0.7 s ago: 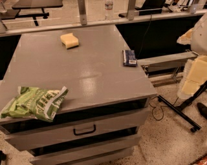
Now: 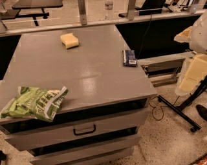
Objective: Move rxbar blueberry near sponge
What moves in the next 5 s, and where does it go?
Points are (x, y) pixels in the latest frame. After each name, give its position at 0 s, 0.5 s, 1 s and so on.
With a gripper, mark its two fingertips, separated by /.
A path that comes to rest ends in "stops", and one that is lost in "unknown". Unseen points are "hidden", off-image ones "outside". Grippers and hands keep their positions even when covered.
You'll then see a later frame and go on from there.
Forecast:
dark blue rxbar blueberry: (130, 58) (130, 58) (130, 58) (130, 58) (130, 58) (130, 58) (130, 58) (130, 59) (130, 59) (128, 55) (121, 36)
robot gripper with yellow fingers: (180, 93)/(175, 39) (167, 75)/(160, 27) (151, 63)/(143, 23) (136, 57)/(127, 24) (131, 59)/(124, 29) (131, 63)/(123, 33) (132, 66)/(124, 39) (132, 68)/(125, 46) (131, 66)/(125, 51) (128, 60)/(123, 48) (120, 44)/(117, 28)

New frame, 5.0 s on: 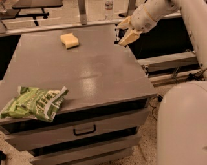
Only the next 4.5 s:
dark blue rxbar blueberry: (121, 36) (108, 28) (93, 23) (86, 24) (83, 28) (83, 33) (81, 39) (82, 46) (82, 50) (82, 50)
robot gripper with yellow fingers: (120, 44)/(117, 28) (106, 34)/(105, 18) (90, 28)/(89, 14) (83, 28)/(84, 16) (80, 31)/(83, 20) (80, 37)/(83, 26) (78, 44)/(81, 33) (78, 49)/(83, 34) (83, 48)/(92, 27) (93, 46)/(104, 21)

